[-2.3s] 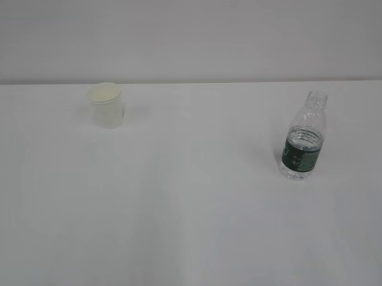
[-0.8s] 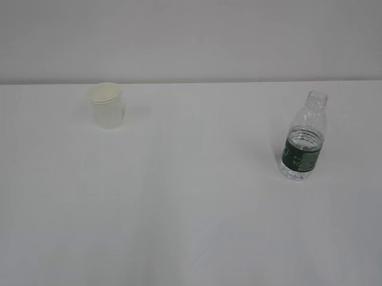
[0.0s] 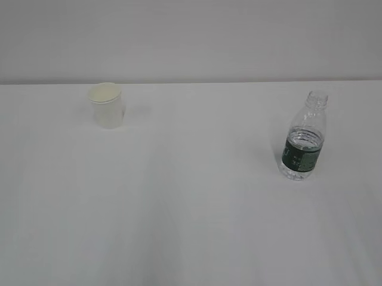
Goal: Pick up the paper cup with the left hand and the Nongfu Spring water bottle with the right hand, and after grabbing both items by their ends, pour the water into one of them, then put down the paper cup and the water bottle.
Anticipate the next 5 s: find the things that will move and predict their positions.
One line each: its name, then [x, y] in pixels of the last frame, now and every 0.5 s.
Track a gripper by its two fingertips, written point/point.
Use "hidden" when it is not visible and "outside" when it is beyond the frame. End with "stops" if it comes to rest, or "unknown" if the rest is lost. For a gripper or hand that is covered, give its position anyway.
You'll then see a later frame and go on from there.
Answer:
robot's left gripper: outside outside outside outside outside outside [2, 67]/[28, 69] [1, 93]/[26, 92] [13, 99]/[38, 99] [18, 97]/[42, 97] [19, 88]/[43, 89]
robot's right gripper: outside outside outside outside outside outside outside outside outside [359, 132]/outside [342, 141]/[373, 139]

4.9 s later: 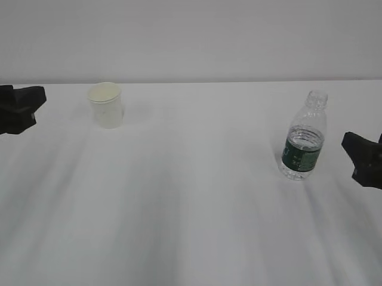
robot's left gripper: [19, 90]/[43, 91] [26, 89]/[50, 90] [22, 75]/[46, 76] [32, 86]/[56, 87] [31, 82]/[55, 83] [32, 81]/[55, 82] [33, 83]/[57, 84] stops
robot's right gripper: [344, 140]/[376, 138] [325, 166]/[353, 163] [322, 158]/[351, 154] [310, 178]/[344, 171] [303, 162]/[338, 155] [301, 160]/[335, 153] [293, 161]/[325, 156] [286, 151]/[317, 146] [284, 143]/[314, 139] [281, 146]/[311, 143] [279, 144]/[309, 141]

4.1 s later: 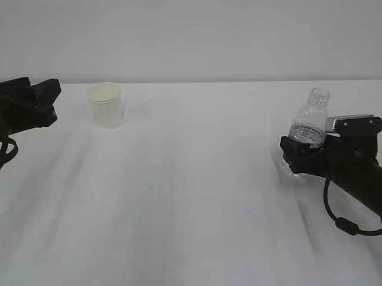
clear water bottle with green label: [306, 135] [307, 134] [307, 134] [307, 133] [308, 133] [308, 133] [309, 132] [308, 126] [312, 126] [315, 129] [315, 130]
robot's left gripper: [35, 83]/[59, 84] [35, 83]/[59, 84] [35, 82]/[59, 84] [35, 82]/[58, 83] [35, 82]/[58, 83] [37, 84]/[59, 85] [37, 84]/[59, 85] [40, 90]/[62, 91] [42, 91]/[64, 92] [45, 91]/[66, 93] [48, 96]/[68, 98]
robot's right gripper: [283, 143]/[314, 139] [281, 145]/[311, 142] [280, 145]/[308, 142] [281, 144]/[307, 142] [283, 144]/[305, 142] [283, 145]/[305, 141] [284, 145]/[303, 141] [282, 140]/[301, 135] [287, 144]/[306, 138] [287, 142]/[307, 135] [284, 144]/[303, 136]

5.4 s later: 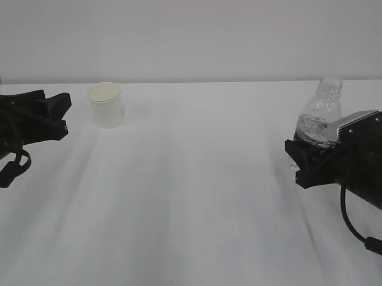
robot's left gripper: [49, 96]/[69, 98] [61, 106]/[80, 109] [50, 116]/[81, 118] [49, 121]/[74, 122] [85, 119]/[117, 126] [87, 130]/[116, 135] [98, 123]/[126, 128] [97, 111]/[123, 115] [101, 115]/[127, 119] [102, 105]/[127, 109] [101, 107]/[125, 111]

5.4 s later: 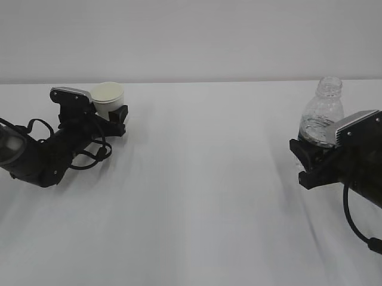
white paper cup: [109, 105] [110, 105] [110, 105] [110, 105] [103, 104] [104, 109] [114, 116] [137, 130] [173, 149] [203, 151] [217, 139]
robot's left gripper: [105, 105]/[128, 109] [105, 104]/[127, 109] [106, 104]/[126, 108] [108, 104]/[126, 108] [101, 103]/[119, 107] [103, 111]/[121, 117] [113, 114]/[129, 122] [135, 122]/[148, 133] [177, 148]/[188, 163] [207, 143]/[217, 159] [216, 140]/[226, 156]

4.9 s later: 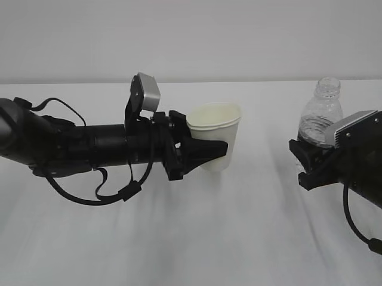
white paper cup: [214, 136] [233, 151] [243, 157] [245, 153] [246, 154] [248, 155] [253, 160] [258, 162] [259, 160] stops
clear water bottle with green label: [318, 131] [320, 132] [321, 136] [321, 139] [321, 134] [323, 129] [326, 125] [330, 123] [331, 123] [332, 121] [333, 119]
robot's left gripper: [216, 132]/[226, 148] [241, 153]/[249, 172] [245, 153]/[253, 172] [247, 141]/[256, 160] [244, 154]/[253, 172] [248, 149]/[257, 167] [253, 153]/[261, 172] [259, 157]/[268, 176] [260, 151]/[268, 170] [258, 156]/[266, 175] [261, 153]/[269, 172]
robot's right gripper: [292, 144]/[312, 134] [293, 145]/[312, 133] [298, 148]/[317, 133] [299, 154]/[316, 137] [300, 146]/[316, 127] [305, 134]/[320, 113] [308, 134]/[321, 112] [316, 132]/[328, 110] [317, 132]/[328, 110] [317, 131]/[327, 108] [319, 125]/[329, 102]

